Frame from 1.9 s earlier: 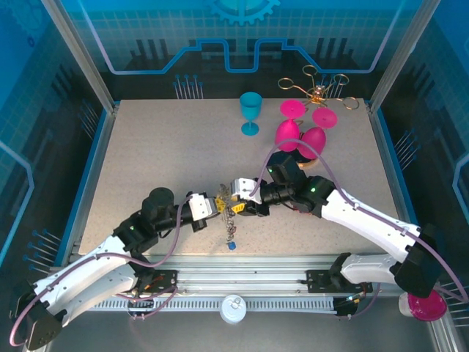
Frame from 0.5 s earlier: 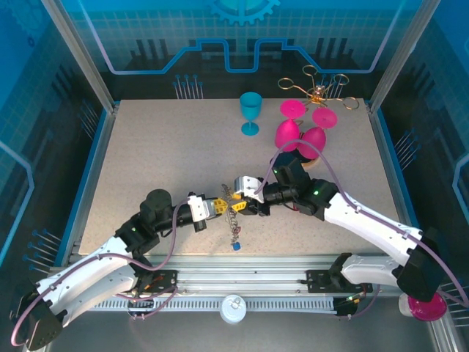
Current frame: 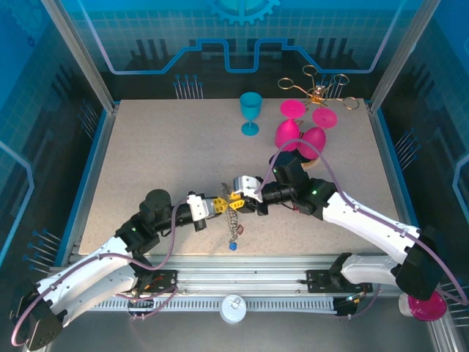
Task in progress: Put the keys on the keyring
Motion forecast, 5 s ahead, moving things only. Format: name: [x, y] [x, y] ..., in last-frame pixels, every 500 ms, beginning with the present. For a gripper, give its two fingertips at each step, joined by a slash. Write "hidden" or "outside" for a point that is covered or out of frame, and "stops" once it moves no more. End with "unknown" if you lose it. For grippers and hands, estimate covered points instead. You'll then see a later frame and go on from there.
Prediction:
key with blue tag: [233, 246] [233, 245] [235, 241] [236, 242] [237, 242] [237, 242] [231, 243] [233, 242] [236, 237] stops
robot's right gripper: [231, 205]/[231, 200] [232, 204]/[232, 203] [231, 205]/[230, 201] [232, 205]/[232, 196] [231, 203]/[231, 200] [232, 202]/[232, 202] [231, 204]/[230, 202] [236, 206]/[236, 196] [237, 195]/[240, 189] [231, 197]/[234, 192] [231, 196]/[231, 195]

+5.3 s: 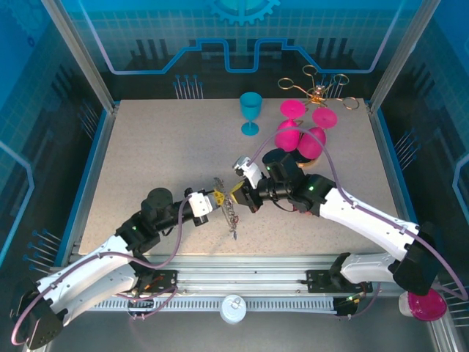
key with blue tag: [234, 235] [238, 233] [238, 233] [239, 233] [239, 233] [238, 237] [236, 242] [233, 248] [228, 246] [221, 242] [226, 243]
key with red tag: [236, 219] [238, 218] [238, 217] [240, 218] [241, 219] [240, 221] [239, 225] [238, 228] [233, 229] [226, 230] [233, 229]
robot's left gripper: [223, 196]/[224, 196] [225, 195]/[225, 195] [226, 195]/[226, 195] [226, 195]/[226, 195] [226, 195]/[226, 195] [227, 195]/[227, 195] [230, 200]/[230, 200] stops
robot's right gripper: [232, 194]/[232, 194] [231, 197]/[233, 194] [239, 200]/[243, 190] [236, 203]/[238, 194] [236, 197]/[236, 196] [234, 204]/[235, 197] [238, 203]/[239, 193] [237, 206]/[237, 199] [236, 205]/[236, 201] stops

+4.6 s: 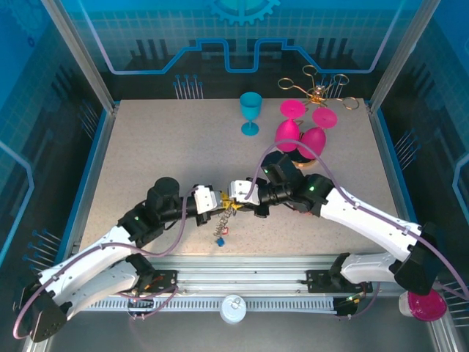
large metal keyring plate: [225, 213] [226, 212] [229, 208] [224, 207] [230, 206] [228, 209] [227, 210] [226, 211] [224, 207] [223, 204] [221, 204]
key with blue tag: [220, 241] [227, 243] [229, 239] [225, 240] [242, 239] [236, 240] [224, 244] [218, 241] [217, 238] stops
key with red tag: [224, 230] [235, 229] [233, 227] [234, 229] [237, 226] [243, 223] [231, 228] [226, 229] [228, 228] [231, 226] [233, 226]
key with yellow tag: hidden hidden hidden [221, 190] hidden hidden hidden hidden hidden [212, 180] hidden

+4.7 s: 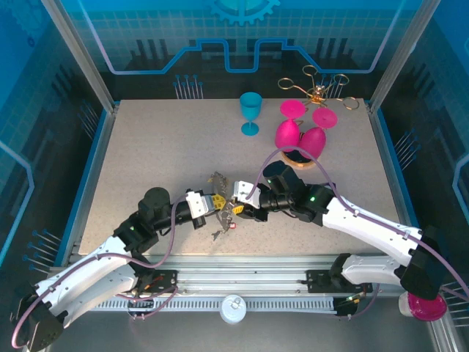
large metal keyring plate: [222, 202] [220, 206] [218, 209] [225, 204] [227, 206] [229, 210] stops
key with blue tag: [216, 235] [219, 238] [221, 241] [224, 231] [230, 235] [235, 240] [241, 241] [246, 243] [239, 244] [232, 246] [234, 246]
key with red tag: [232, 226] [233, 226] [234, 226] [231, 228] [237, 226] [243, 224] [244, 223] [245, 223] [240, 227] [237, 231] [240, 231]
robot's right gripper: [234, 210]/[235, 203] [232, 206]/[232, 201] [231, 205]/[231, 205] [232, 203]/[232, 202] [237, 198]/[237, 198] [237, 199]/[237, 198] [233, 208]/[234, 204] [239, 202]/[239, 195] [233, 205]/[233, 200] stops

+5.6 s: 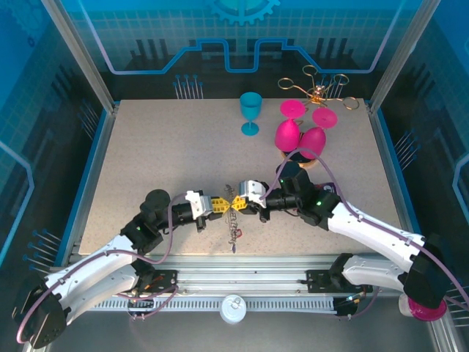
large metal keyring plate: [231, 212] [230, 212] [230, 212] [229, 210] [226, 208] [226, 209] [229, 211] [230, 211] [236, 210] [221, 205] [198, 196]
key with blue tag: [233, 248] [235, 247] [234, 245] [231, 244] [228, 243] [228, 244] [236, 246] [236, 244] [241, 241] [219, 232] [187, 221]
key with red tag: [238, 233] [239, 232] [238, 231] [236, 229] [235, 230] [236, 229] [239, 230] [236, 228] [241, 225] [226, 219] [202, 212]
key with yellow tag: hidden hidden hidden [221, 191] [216, 189] [214, 190] [219, 194] hidden hidden hidden [188, 176]
robot's left gripper: [230, 205]/[230, 205] [228, 201]/[229, 203] [227, 203]/[227, 204] [227, 202]/[227, 202] [228, 203]/[228, 203] [227, 202]/[227, 202] [226, 202]/[226, 203] [226, 204]/[226, 204] [225, 196]/[229, 208] [181, 168]/[207, 185] [143, 168]/[174, 168]
robot's right gripper: [234, 206]/[234, 205] [233, 204]/[233, 203] [233, 208]/[233, 199] [236, 213]/[237, 203] [231, 213]/[231, 201] [231, 210]/[232, 205] [236, 205]/[236, 205] [236, 201]/[236, 201] [237, 197]/[237, 196] [227, 191]/[227, 191] [196, 184]/[196, 183]

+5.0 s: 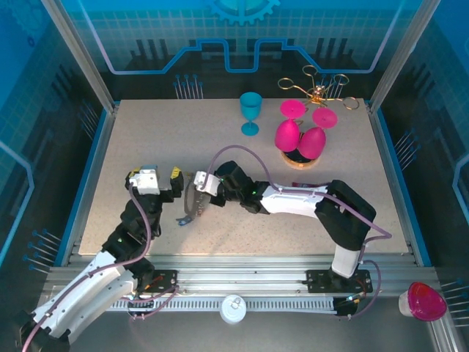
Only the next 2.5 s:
large metal keyring plate: [196, 196] [220, 198] [224, 197] stops
key with blue tag: [185, 220] [204, 221] [210, 222] stops
key with yellow tag: [188, 176] [208, 173] stops
robot's left gripper: [143, 168]/[174, 168] [142, 170]/[172, 169] [140, 175]/[169, 173] [148, 172]/[174, 172] [153, 164]/[178, 165] [152, 163]/[176, 163]
robot's right gripper: [203, 187]/[203, 187] [245, 196]/[245, 191] [285, 172]/[298, 161] [305, 176]/[321, 172] [305, 163]/[323, 161] [303, 164]/[327, 161]

